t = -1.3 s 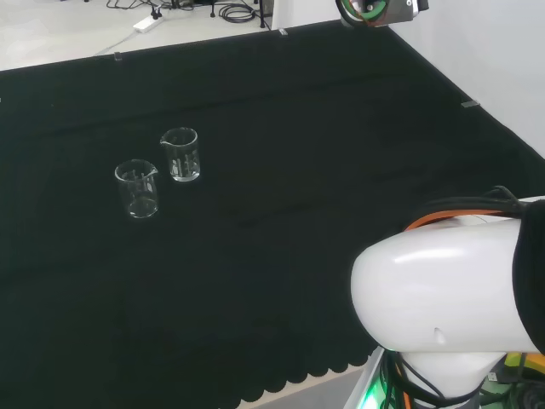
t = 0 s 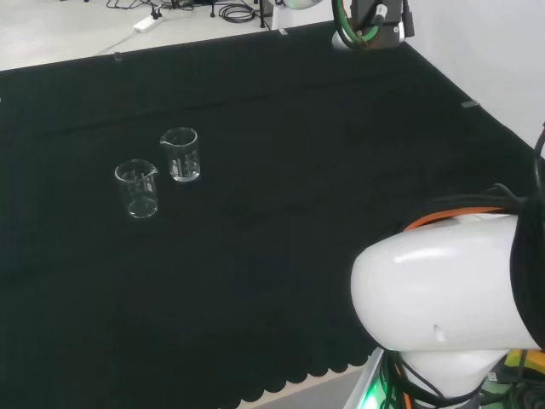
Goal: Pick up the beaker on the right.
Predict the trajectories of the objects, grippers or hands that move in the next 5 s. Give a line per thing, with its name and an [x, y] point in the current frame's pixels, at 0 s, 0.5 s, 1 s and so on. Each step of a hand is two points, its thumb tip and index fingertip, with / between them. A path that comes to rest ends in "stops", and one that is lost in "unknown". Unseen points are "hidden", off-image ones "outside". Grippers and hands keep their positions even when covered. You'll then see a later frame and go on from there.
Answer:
white and black robot hand: [277, 0]/[288, 0] [258, 29]/[269, 12] [240, 57]/[251, 24] [224, 83]/[232, 41] [211, 106]/[213, 64] [200, 126]/[198, 84] [192, 142]/[187, 100] [186, 151]/[180, 110] [179, 159]/[174, 118] [176, 161]/[171, 122] [174, 160]/[168, 125]

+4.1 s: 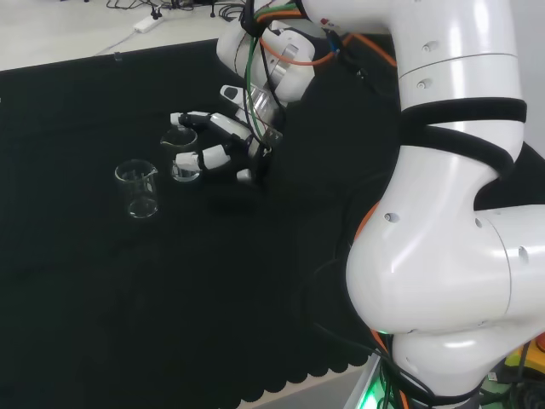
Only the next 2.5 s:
white and black robot hand: [178, 161]/[173, 119] [176, 161]/[170, 123] [173, 160]/[167, 126] [171, 160]/[165, 129] [169, 160]/[164, 134] [166, 150]/[164, 126]

